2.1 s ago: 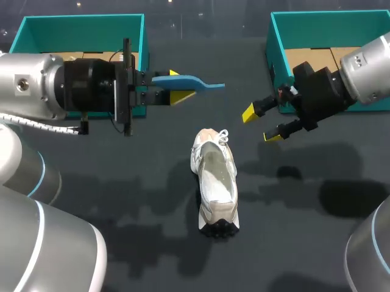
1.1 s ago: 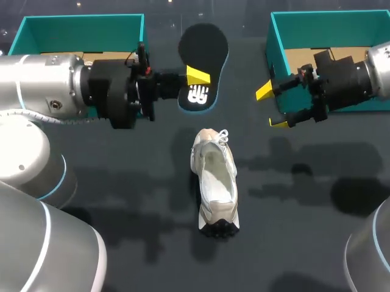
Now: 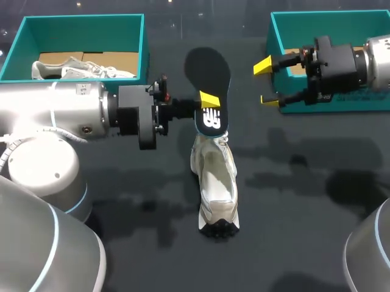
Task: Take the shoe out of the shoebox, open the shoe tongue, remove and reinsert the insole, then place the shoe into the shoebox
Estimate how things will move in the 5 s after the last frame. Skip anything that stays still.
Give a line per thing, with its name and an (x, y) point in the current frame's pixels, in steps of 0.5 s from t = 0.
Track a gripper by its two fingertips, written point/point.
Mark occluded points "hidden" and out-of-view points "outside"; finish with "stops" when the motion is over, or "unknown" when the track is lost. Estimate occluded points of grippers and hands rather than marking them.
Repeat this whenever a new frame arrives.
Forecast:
black and blue insole: (209, 91) (217, 90) (221, 92) (223, 93) (224, 92) (224, 94) (225, 99) (227, 105) (229, 112) (228, 114) (227, 116)
robot's left gripper: (219, 105)/(219, 107) (229, 107)/(228, 108) (231, 107)/(231, 108) (233, 108)/(232, 110) (234, 109)/(234, 110) (234, 111)/(234, 112) (224, 94)/(221, 115) (198, 76)/(192, 105) (192, 59)/(180, 87) (193, 45)/(168, 68) (214, 24)/(182, 47)
robot's right gripper: (253, 73)/(260, 99) (236, 75)/(240, 103) (229, 82)/(232, 98) (225, 86)/(227, 98) (224, 87)/(225, 95) (224, 91)/(224, 92) (227, 94)/(227, 96) (231, 100)/(231, 102) (230, 108)/(230, 110) (228, 113)/(228, 115) (228, 113)/(228, 115)

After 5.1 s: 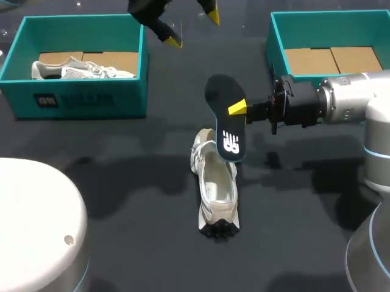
robot's left gripper: (215, 24)/(183, 44) (233, 28)/(193, 42) (251, 35)/(210, 42) (253, 47)/(213, 46) (257, 52)/(217, 52) (236, 57)/(195, 67) (220, 58)/(183, 78) (208, 71)/(174, 94) (199, 78)/(173, 107) (188, 85)/(170, 118) (197, 94)/(184, 124)

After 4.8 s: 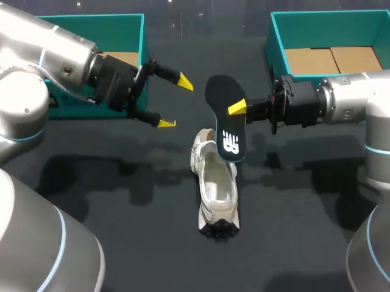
black and blue insole: (227, 116) (229, 117) (230, 118) (226, 119) (223, 121) (220, 122) (220, 124) (219, 127) (211, 131) (202, 132) (195, 139)
robot's left gripper: (191, 91)/(175, 123) (195, 96)/(187, 127) (206, 99)/(202, 127) (210, 101)/(207, 118) (220, 101)/(218, 113) (225, 107)/(223, 114) (224, 108)/(223, 115) (225, 113)/(225, 114) (218, 120)/(217, 121) (209, 117)/(208, 119) (203, 123)/(203, 125)
robot's right gripper: (228, 113)/(228, 114) (228, 112)/(228, 114) (231, 114)/(231, 116) (227, 115)/(227, 116) (222, 116)/(222, 117) (220, 117)/(220, 118) (220, 119)/(220, 120) (221, 120)/(221, 127) (227, 112)/(230, 136) (228, 112)/(239, 127) (230, 124)/(245, 128)

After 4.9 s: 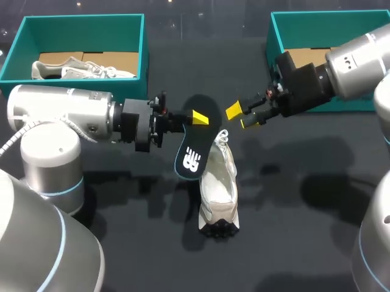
black and blue insole: (197, 137) (187, 147) (181, 151) (176, 154) (171, 158) (170, 164) (169, 170) (167, 175) (163, 184) (181, 183) (190, 181)
robot's left gripper: (208, 124)/(207, 126) (193, 127)/(193, 128) (193, 143)/(193, 145) (198, 157)/(197, 159) (195, 158)/(195, 161) (192, 175)/(192, 178) (193, 180)/(193, 183) (193, 181)/(192, 183) (188, 187)/(188, 189) (199, 185)/(199, 188) (205, 185)/(205, 187)
robot's right gripper: (227, 117)/(240, 124) (236, 133)/(254, 125) (247, 169)/(260, 145) (256, 186)/(262, 156) (260, 193)/(256, 160) (259, 204)/(251, 171) (257, 213)/(248, 179) (253, 213)/(245, 180) (249, 215)/(248, 183) (248, 211)/(248, 180) (249, 214)/(249, 184)

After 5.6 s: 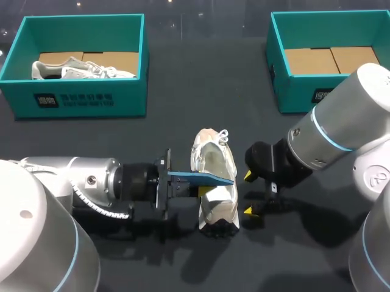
black and blue insole: (201, 179) (204, 182) (208, 186) (212, 188) (216, 189) (218, 186) (217, 185) (217, 184) stops
robot's left gripper: (217, 185)/(217, 187) (219, 187)/(219, 189) (223, 189)/(223, 191) (226, 191)/(226, 193) (230, 192)/(230, 195) (231, 191)/(231, 194) (228, 189)/(229, 191) (228, 188)/(228, 191) (224, 187)/(225, 189) (221, 184)/(221, 186) (223, 180)/(224, 187)

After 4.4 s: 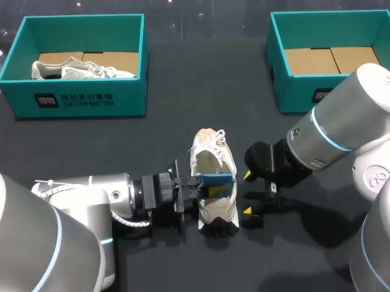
robot's left gripper: (221, 184)/(221, 186) (222, 182)/(223, 187) (228, 175)/(229, 185) (233, 183)/(233, 185) (225, 184)/(225, 186) (226, 181)/(227, 184) (232, 176)/(233, 189) (228, 183)/(228, 185) (219, 184)/(219, 186) (217, 181)/(217, 182) (223, 176)/(222, 182)

